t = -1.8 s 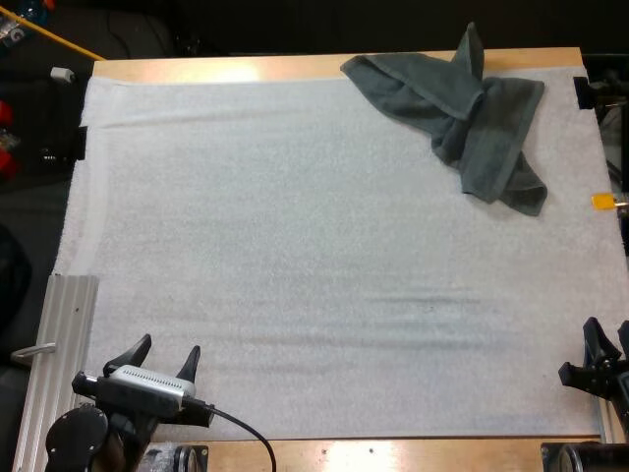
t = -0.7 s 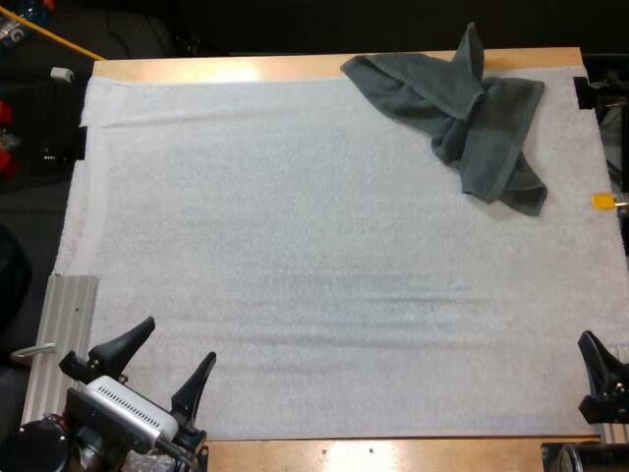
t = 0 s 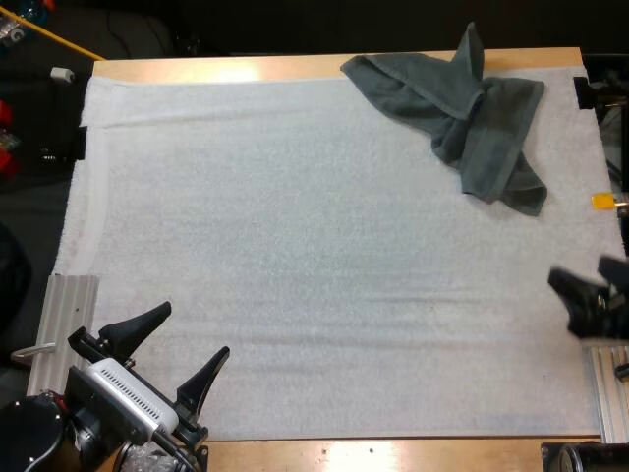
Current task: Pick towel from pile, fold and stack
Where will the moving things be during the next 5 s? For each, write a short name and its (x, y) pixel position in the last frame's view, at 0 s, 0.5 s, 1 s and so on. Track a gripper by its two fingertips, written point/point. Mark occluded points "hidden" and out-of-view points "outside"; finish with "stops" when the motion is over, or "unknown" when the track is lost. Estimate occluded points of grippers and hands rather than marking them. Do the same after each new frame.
dark green towel: (494, 143) (494, 143) (494, 143) (492, 142) (486, 141) (478, 148) (457, 199) (401, 277) (379, 274) (357, 271) (342, 268)
robot's left gripper: (198, 349)/(184, 312) (198, 349)/(184, 312) (203, 353)/(190, 316) (203, 354)/(189, 315) (211, 361)/(196, 321) (215, 366)/(200, 325) (218, 369)/(204, 328) stops
robot's right gripper: (584, 287)/(588, 241) (556, 201)/(564, 151) (520, 186)/(530, 141) (498, 198)/(509, 159) (495, 186)/(499, 178) (488, 146)/(489, 144) (490, 186)/(490, 184) (427, 268)/(426, 266) (414, 317)/(414, 315) (336, 256)/(336, 254) (291, 227)/(286, 173)

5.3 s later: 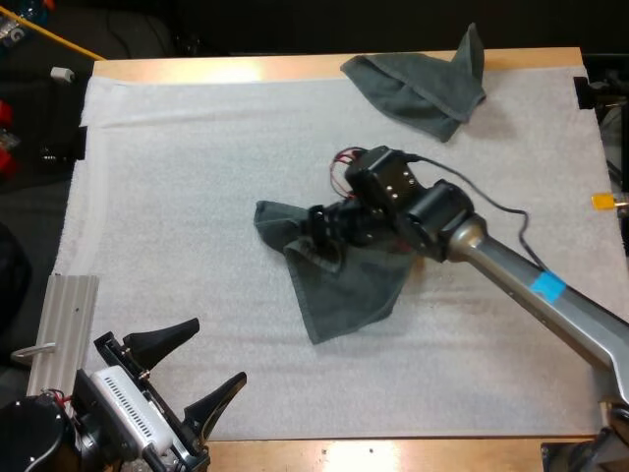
dark green towel: (339, 265) (339, 265) (339, 265) (339, 265) (339, 265) (340, 264) (348, 263) (353, 263) (354, 263) (355, 263) (363, 265)
robot's left gripper: (220, 371)/(207, 331) (224, 367)/(222, 327) (249, 362)/(265, 322) (257, 360)/(285, 323) (256, 361)/(285, 323) (257, 360)/(286, 323) (297, 350)/(336, 323) (313, 343)/(354, 321) (314, 343)/(354, 322) (322, 336)/(337, 328) (328, 327)/(329, 326)
robot's right gripper: (336, 243)/(318, 194) (415, 229)/(401, 180) (438, 253)/(428, 211) (415, 261)/(412, 225) (407, 250)/(408, 223) (413, 230)/(413, 229) (426, 219)/(426, 218) (429, 226)/(429, 225) (429, 227)/(429, 226) (430, 228)/(429, 227) (434, 235)/(434, 234)

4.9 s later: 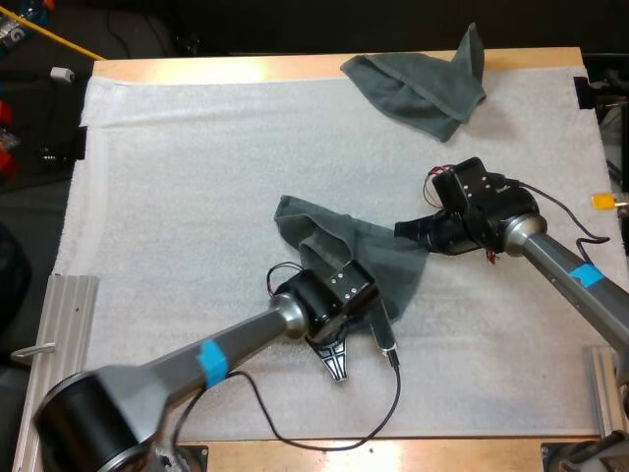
dark green towel: (358, 263) (383, 275) (371, 301) (362, 329) (361, 306) (355, 290) (349, 273) stops
robot's left gripper: (329, 330)/(330, 330) (305, 315)/(307, 314) (281, 301)/(282, 300) (282, 312)/(283, 311) (280, 240)/(281, 239) (282, 219)/(282, 217) (266, 210)/(267, 208) (237, 208)/(244, 166) (221, 242)/(217, 195) (209, 331)/(202, 281) (215, 355)/(211, 305)
robot's right gripper: (432, 235)/(432, 234) (478, 225)/(477, 224) (479, 256)/(479, 255) (477, 285)/(477, 284) (427, 214)/(427, 213) (421, 187)/(421, 187) (406, 160)/(407, 159) (387, 159)/(396, 112) (432, 183)/(431, 136) (487, 259)/(480, 209) (483, 304)/(473, 267)

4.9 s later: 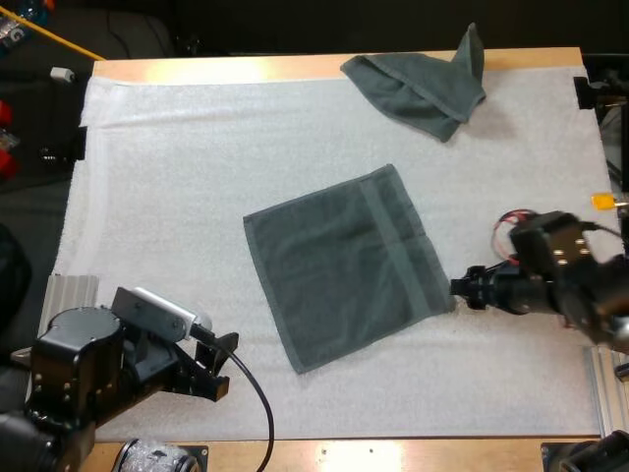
robot's left gripper: (211, 352)/(207, 301) (218, 360)/(215, 309) (221, 361)/(218, 311) (232, 368)/(237, 319) (264, 366)/(285, 323) (297, 347)/(322, 322) (296, 361)/(318, 340) (304, 360)/(325, 340) (305, 359)/(324, 341) (306, 362)/(313, 355) (291, 352)/(291, 351)
robot's right gripper: (491, 303)/(479, 259) (462, 307)/(455, 282) (454, 311)/(449, 292) (451, 293)/(451, 291) (456, 288)/(456, 286) (457, 289)/(457, 287) (457, 289)/(457, 287) (457, 289)/(457, 287) (457, 289)/(457, 287) (458, 290)/(457, 288) (467, 308)/(458, 265)

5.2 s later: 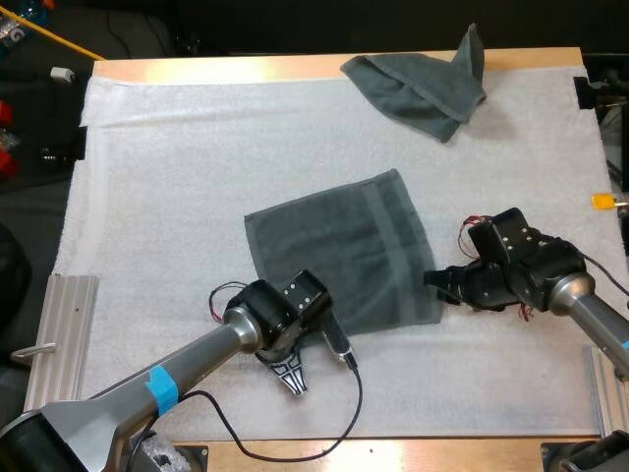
dark green towel: (341, 262) (338, 263) (338, 263) (338, 262) (353, 287) (365, 310) (359, 305) (362, 296) (364, 287) stops
robot's left gripper: (278, 348)/(279, 348) (261, 342)/(262, 341) (263, 343)/(263, 343) (266, 347)/(267, 346) (293, 356)/(294, 356) (301, 379)/(302, 379) (314, 359)/(315, 359) (298, 314)/(298, 314) (284, 295)/(285, 294) (276, 287)/(277, 283) (278, 260)/(285, 215)
robot's right gripper: (459, 305)/(453, 274) (427, 320)/(420, 293) (423, 329)/(419, 310) (417, 314)/(417, 312) (448, 306)/(447, 304) (475, 337)/(475, 335) (431, 315)/(431, 313) (427, 270)/(427, 268) (434, 244)/(435, 243) (420, 238)/(421, 235) (406, 238)/(415, 188)

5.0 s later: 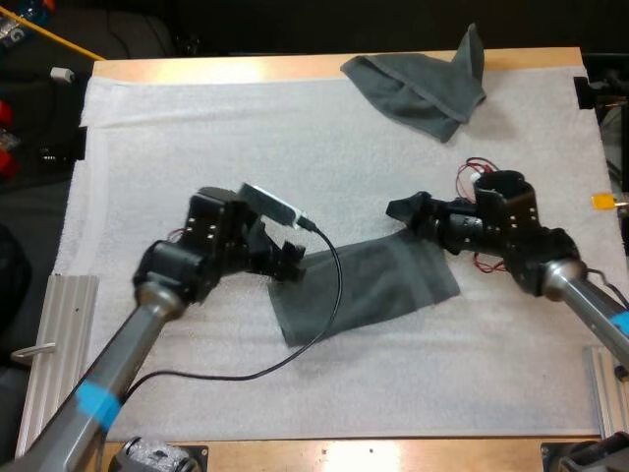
dark green towel: (363, 284) (363, 284) (363, 284) (363, 284) (363, 284) (362, 284) (365, 290) (409, 289) (446, 287) (422, 290) (418, 291)
robot's left gripper: (278, 260)/(285, 215) (277, 282)/(267, 229) (269, 323)/(253, 268) (265, 325)/(249, 271) (265, 325)/(249, 271) (265, 325)/(249, 271) (269, 330)/(254, 276) (267, 341)/(257, 285) (271, 344)/(261, 288) stops
robot's right gripper: (406, 238)/(415, 188) (449, 259)/(445, 206) (487, 265)/(476, 213) (497, 258)/(496, 208) (472, 272)/(468, 228) (433, 282)/(424, 239) (433, 276)/(432, 274) (512, 271)/(512, 269) (502, 270)/(501, 268) (419, 284)/(419, 282) (394, 301)/(387, 259)

